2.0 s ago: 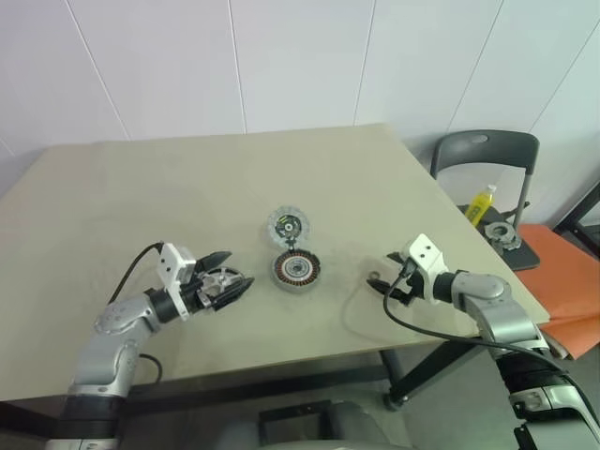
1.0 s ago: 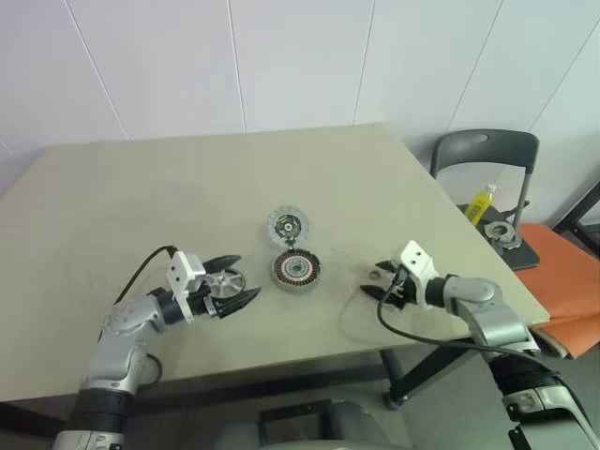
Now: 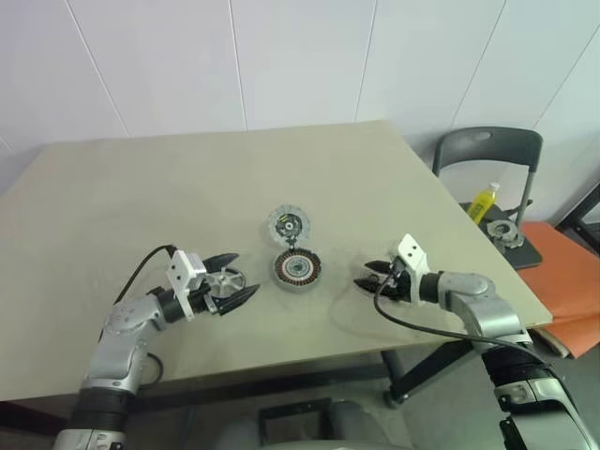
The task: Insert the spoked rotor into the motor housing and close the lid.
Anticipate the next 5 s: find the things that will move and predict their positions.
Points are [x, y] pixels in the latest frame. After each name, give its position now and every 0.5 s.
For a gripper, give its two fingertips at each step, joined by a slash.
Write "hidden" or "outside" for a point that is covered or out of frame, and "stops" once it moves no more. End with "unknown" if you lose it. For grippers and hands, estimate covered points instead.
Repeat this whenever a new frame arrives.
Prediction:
small metal ring bearing: [374, 277] [378, 278] [381, 280] [296, 232] hidden hidden [294, 266] hidden [293, 265] stops
right gripper: [365, 264]/[353, 280] [376, 270]/[366, 288] [378, 276]/[374, 283] [295, 232]/[292, 240] [289, 261]/[287, 267] [292, 261]/[289, 267] [294, 262]/[292, 267] [289, 263]/[287, 269] [292, 262]/[290, 268] stops

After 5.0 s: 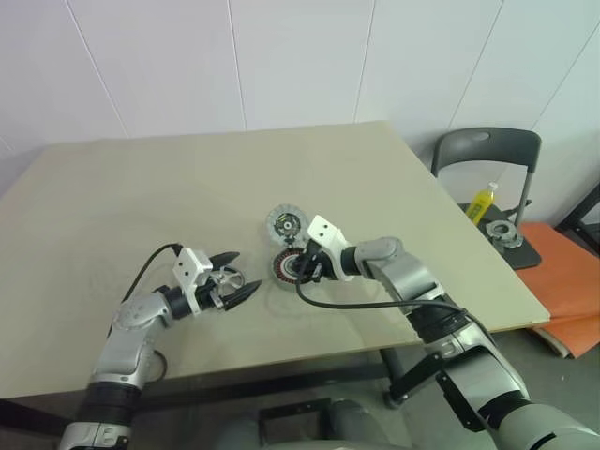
small metal ring bearing: [293, 265] [293, 265] [294, 266] [295, 267] [297, 269] [295, 264] [290, 260] [282, 262] [280, 262] [283, 262] [288, 261]
silver spoked rotor: [221, 284] [221, 284] [220, 285] [217, 285] [218, 286] [217, 282] [211, 279] [200, 286] [199, 286] [202, 284] [211, 279]
motor housing with copper coils: [295, 268] [294, 268] [295, 268] [296, 269] [297, 271] [295, 267] [290, 263] [281, 266] [279, 266] [283, 265] [288, 264]
gray lid with circuit board: [287, 224] [286, 224] [287, 224] [288, 225] [290, 228] [288, 224] [285, 220] [275, 220] [273, 220] [277, 220] [282, 219]
left gripper: [240, 253]/[262, 280] [240, 253]/[262, 280] [242, 258]/[263, 285] [242, 258]/[263, 284] [241, 257]/[264, 284] [244, 259]/[265, 287] [246, 262]/[267, 290] [237, 254]/[257, 280] [188, 251]/[202, 263] [173, 301]/[172, 325] [205, 262]/[194, 294]
right gripper: [293, 261]/[292, 267] [293, 258]/[291, 272] [290, 252]/[292, 267] [293, 261]/[293, 265] [295, 265]/[295, 269] [292, 261]/[292, 265] [287, 246]/[287, 250] [278, 227]/[278, 231] [277, 243]/[277, 247] stops

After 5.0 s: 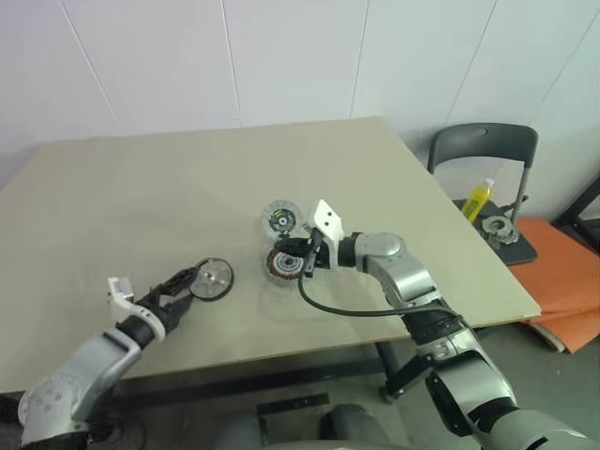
silver spoked rotor: [211, 279] [227, 273] [232, 264] [248, 248] [274, 250] [294, 253] [291, 254] stops
gray lid with circuit board: [282, 219] [280, 220] [283, 220] [282, 219] [282, 219] [282, 219] [282, 219] [282, 219] [283, 219] [282, 217] [294, 220]
left gripper: [205, 262]/[194, 294] [232, 255]/[225, 273] [232, 258]/[227, 269] [244, 245]/[241, 253] [270, 246]/[266, 253] [289, 247]/[285, 255] [285, 248]/[282, 256] [282, 249]/[278, 257] [286, 252]/[282, 260] [286, 245]/[282, 259] [282, 246]/[278, 250]
right gripper: [274, 244]/[274, 247] [276, 240]/[276, 244] [302, 257]/[302, 260] [327, 272]/[327, 275] stops

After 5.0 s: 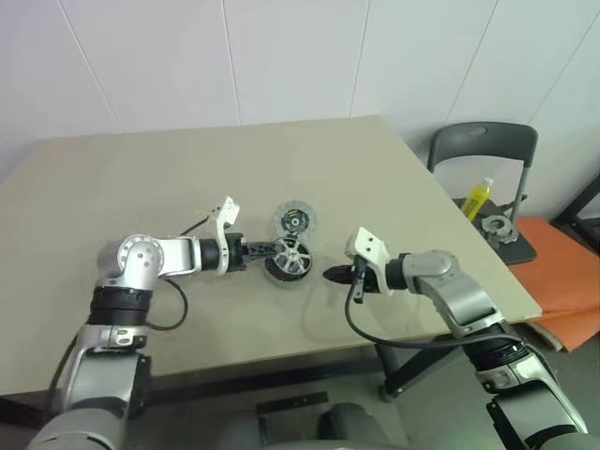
silver spoked rotor: [290, 257] [291, 262] [291, 262] [289, 262] [288, 262] [288, 262] [287, 262] [286, 262] [284, 262] [282, 266] [277, 266]
motor housing with copper coils: [288, 265] [290, 265] [290, 265] [288, 265] [287, 265] [288, 265] [287, 265] [286, 265] [284, 266] [282, 270] [277, 270]
gray lid with circuit board: [294, 220] [297, 219] [297, 220] [294, 220] [294, 220] [295, 220] [294, 221] [292, 221] [312, 231] [325, 247] [323, 250]
left gripper: [282, 246]/[278, 250] [261, 219]/[274, 230] [282, 245]/[286, 251] [277, 241]/[277, 245] [249, 244]/[250, 247] [233, 267]/[234, 271] [238, 264]/[239, 267] [243, 260]/[244, 262] stops
right gripper: [322, 273]/[322, 276] [321, 275]/[321, 278] [320, 274]/[320, 278] [316, 272]/[316, 275] [304, 254]/[304, 272] [297, 244]/[298, 282] [297, 245]/[301, 280] [298, 247]/[305, 278] [289, 249]/[297, 281] [277, 253]/[288, 285] [264, 234]/[266, 257]

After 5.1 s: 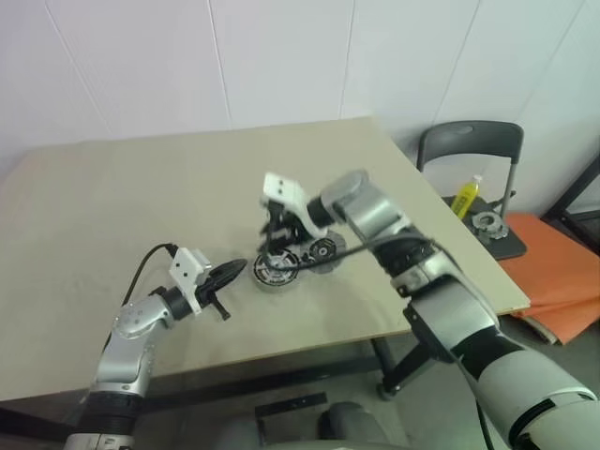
gray lid with circuit board: [322, 251] [322, 251] [322, 249] [313, 244] [291, 246] [278, 265] stops
left gripper: [246, 260]/[247, 262] [247, 256]/[247, 260] [247, 255]/[248, 258] [248, 254]/[249, 257] [248, 254]/[249, 257] [240, 245]/[241, 248] [241, 242]/[242, 245] [243, 242]/[244, 246] stops
right gripper: [262, 231]/[262, 251] [343, 226]/[348, 232] [352, 227]/[356, 231] [325, 240]/[327, 244] [289, 241]/[291, 244] [269, 261]/[270, 265] [268, 263]/[267, 274] [274, 252]/[265, 287] [276, 251]/[267, 281] [277, 249]/[268, 278] [277, 248]/[267, 275]

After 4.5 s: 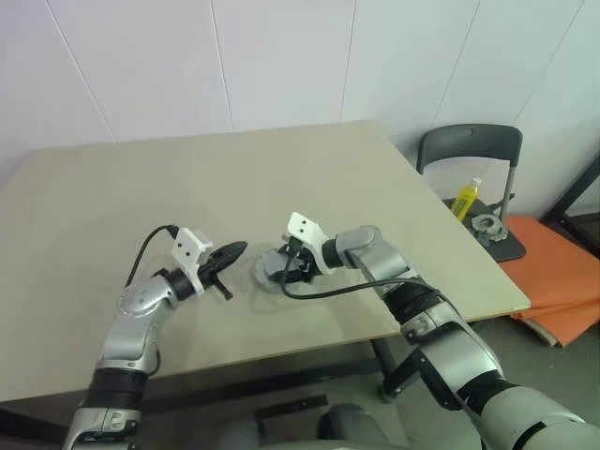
motor housing with copper coils: [277, 273] [277, 273] [276, 273] [277, 275] [277, 279] [280, 281] [281, 281] [282, 280] [284, 279] stops
gray lid with circuit board: [277, 269] [277, 267] [276, 266] [276, 267] [275, 270] [280, 275] [281, 275] [282, 274] [284, 273] stops
left gripper: [247, 242]/[247, 246] [247, 243]/[248, 246] [247, 243]/[248, 247] [250, 245]/[251, 248] [253, 247]/[253, 251] [253, 248]/[254, 251] [254, 248]/[255, 251] [255, 249]/[256, 252] [263, 246]/[264, 249] [287, 233]/[288, 237] [287, 246]/[287, 250]
right gripper: [277, 249]/[268, 278] [277, 248]/[267, 275] [277, 246]/[265, 272] [276, 247]/[266, 273] [275, 251]/[266, 277] [278, 255]/[271, 283] [278, 254]/[272, 284] [279, 254]/[274, 285] [282, 254]/[277, 284] [284, 255]/[278, 284] [286, 250]/[281, 277]

